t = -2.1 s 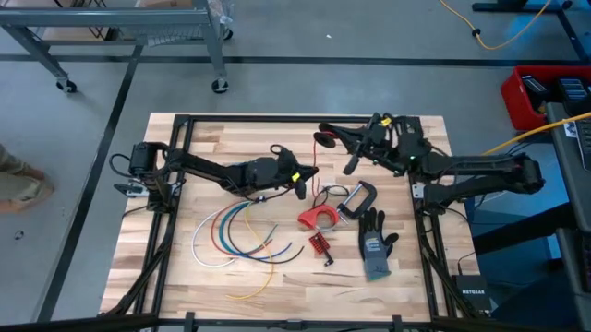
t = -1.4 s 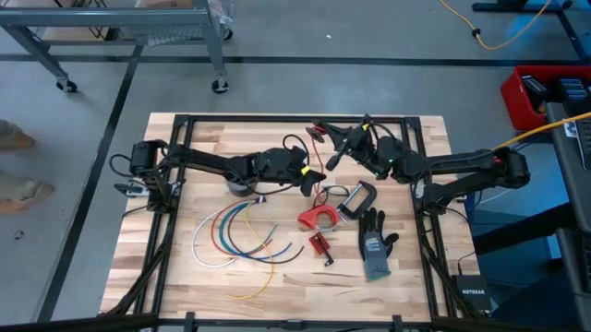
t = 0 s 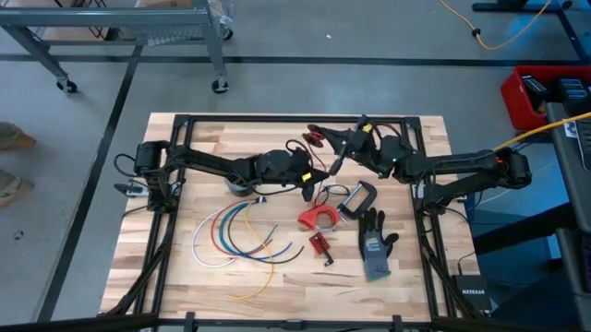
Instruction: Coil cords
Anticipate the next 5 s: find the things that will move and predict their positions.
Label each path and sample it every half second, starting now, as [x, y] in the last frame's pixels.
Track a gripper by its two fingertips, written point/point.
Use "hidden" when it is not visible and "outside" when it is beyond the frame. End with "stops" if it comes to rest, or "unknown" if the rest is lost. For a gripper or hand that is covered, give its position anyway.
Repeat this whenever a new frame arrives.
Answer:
black spool of red wire: [314, 138] [317, 135] [316, 139] [315, 143] [315, 147] [316, 151] [316, 153] [317, 154] [318, 153] [318, 153] [322, 151]
robot's left gripper: [328, 176]/[328, 176] [336, 181]/[336, 181] [332, 189]/[332, 189] [326, 187]/[326, 187] [323, 177]/[323, 177] [322, 167]/[322, 167] [323, 165]/[323, 165] [326, 170]/[326, 170] [330, 166]/[330, 166] [317, 153]/[317, 153] [307, 153]/[307, 154]
robot's right gripper: [321, 129]/[321, 129] [325, 123]/[325, 123] [322, 132]/[322, 131] [320, 137]/[320, 137] [319, 142]/[319, 142] [319, 145]/[319, 145] [318, 148]/[318, 147] [317, 146]/[317, 146] [316, 147]/[317, 147] [319, 147]/[319, 147] [328, 144]/[329, 144]

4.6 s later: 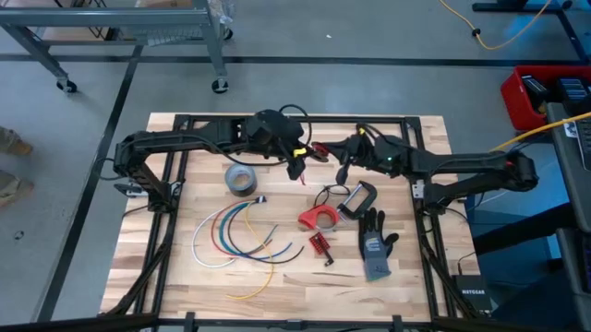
black spool of red wire: [319, 152] [323, 150] [332, 147] [348, 147] [354, 148] [362, 142] [371, 139] [367, 143] [353, 148] [335, 155] [335, 155]
robot's left gripper: [313, 150]/[313, 150] [306, 154]/[307, 155] [300, 155]/[300, 157] [287, 155]/[287, 155] [270, 154]/[270, 155] [245, 164]/[245, 165] [230, 146]/[231, 147] [229, 162]/[229, 163] [274, 178]/[274, 179] [298, 177]/[299, 178] [298, 170]/[301, 174]
robot's right gripper: [322, 146]/[322, 146] [330, 143]/[330, 143] [334, 138]/[334, 138] [355, 136]/[355, 136] [361, 137]/[361, 137] [369, 132]/[369, 132] [379, 129]/[379, 129] [379, 131]/[379, 131] [358, 139]/[358, 139] [340, 144]/[340, 144] [340, 145]/[340, 145]

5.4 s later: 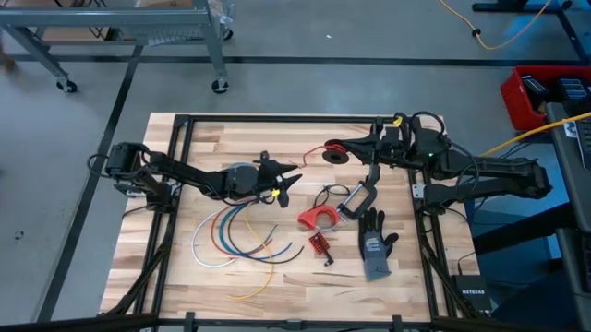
black spool of red wire: [335, 153] [330, 154] [326, 156] [327, 158] [325, 152] [313, 143] [303, 134] [306, 133] [308, 140] [308, 149] [307, 153]
robot's left gripper: [298, 168]/[302, 175] [299, 167]/[302, 173] [299, 168]/[301, 172] [298, 165]/[301, 170] [299, 168]/[300, 168] [299, 171]/[300, 171] [308, 180]/[308, 180] [326, 190]/[326, 190] [323, 198]/[323, 198] [316, 191]/[316, 191] [316, 185]/[316, 185]
robot's right gripper: [341, 143]/[341, 142] [333, 142]/[333, 142] [332, 144]/[332, 144] [332, 146]/[332, 146] [332, 142]/[332, 142] [321, 135]/[321, 134] [313, 121]/[313, 121] [314, 122]/[314, 122] [313, 133]/[313, 133] [308, 147]/[308, 147] [308, 148]/[308, 148]

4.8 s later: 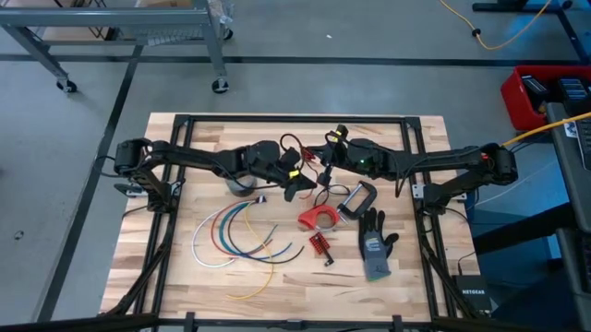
black spool of red wire: [308, 155] [305, 148] [304, 136] [308, 134] [308, 143] [308, 149] [308, 157] [312, 159] [318, 164] [319, 157] [319, 150]
robot's left gripper: [316, 186]/[316, 186] [315, 186]/[315, 186] [316, 185]/[316, 185] [319, 190]/[319, 190] [320, 196]/[320, 196] [313, 195]/[313, 195] [313, 179]/[313, 179] [307, 169]/[307, 169] [301, 169]/[301, 169] [302, 168]/[302, 168] [307, 165]/[307, 166]
robot's right gripper: [308, 149]/[308, 148] [307, 142]/[307, 141] [311, 126]/[311, 126] [315, 124]/[315, 124] [314, 132]/[314, 132] [311, 138]/[311, 138] [308, 148]/[308, 148] [312, 149]/[312, 149] [320, 155]/[320, 155] [321, 146]/[321, 145] [323, 137]/[323, 137]

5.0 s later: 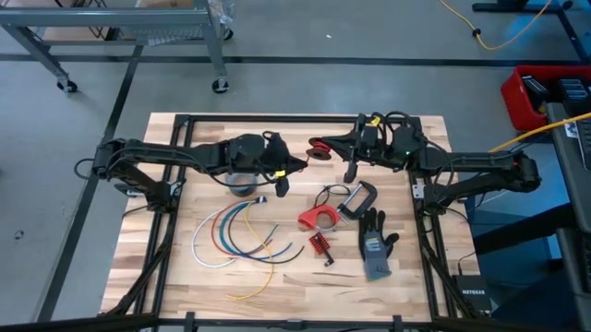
black spool of red wire: [319, 150] [319, 148] [320, 147] [336, 150] [344, 152] [339, 151] [330, 152] stops
robot's left gripper: [306, 165]/[306, 165] [308, 170]/[309, 177] [291, 179]/[292, 182] [270, 168]/[271, 170] [244, 165]/[246, 167] [263, 181]/[264, 183] [281, 177]/[283, 181] [286, 175]/[287, 178] [286, 174]/[287, 177] [285, 172]/[286, 174] [285, 168]/[286, 171]
robot's right gripper: [323, 137]/[323, 137] [324, 135]/[324, 135] [325, 135]/[325, 135] [339, 139]/[339, 139] [350, 140]/[350, 139] [341, 141]/[341, 140] [332, 142]/[332, 142] stops

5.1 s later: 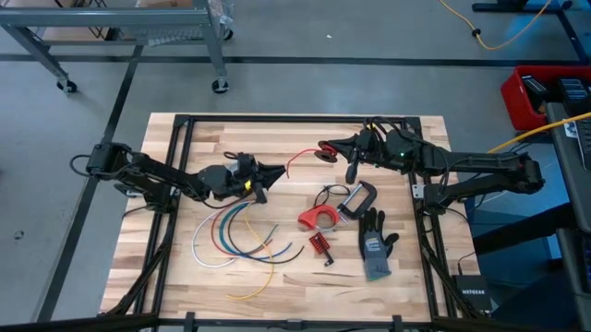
black spool of red wire: [326, 153] [326, 153] [326, 153] [325, 153] [320, 154] [320, 153] [312, 145] [310, 138] [313, 143] [316, 149] [317, 152]
robot's left gripper: [285, 168]/[286, 171] [286, 172]/[287, 175] [286, 173]/[287, 176] [286, 171]/[287, 175] [286, 172]/[287, 175] [285, 170]/[285, 170] [292, 164]/[292, 164] [317, 174]/[317, 174] [324, 180]/[324, 180] [321, 183]/[321, 183] [324, 179]/[324, 179]
robot's right gripper: [328, 142]/[329, 142] [328, 142]/[329, 142] [329, 143]/[329, 143] [327, 142]/[327, 142] [323, 143]/[323, 143] [323, 142]/[323, 142] [317, 132]/[317, 132] [314, 127]/[315, 127] [316, 132]/[316, 132] [318, 140]/[318, 140] [318, 142]/[319, 142]

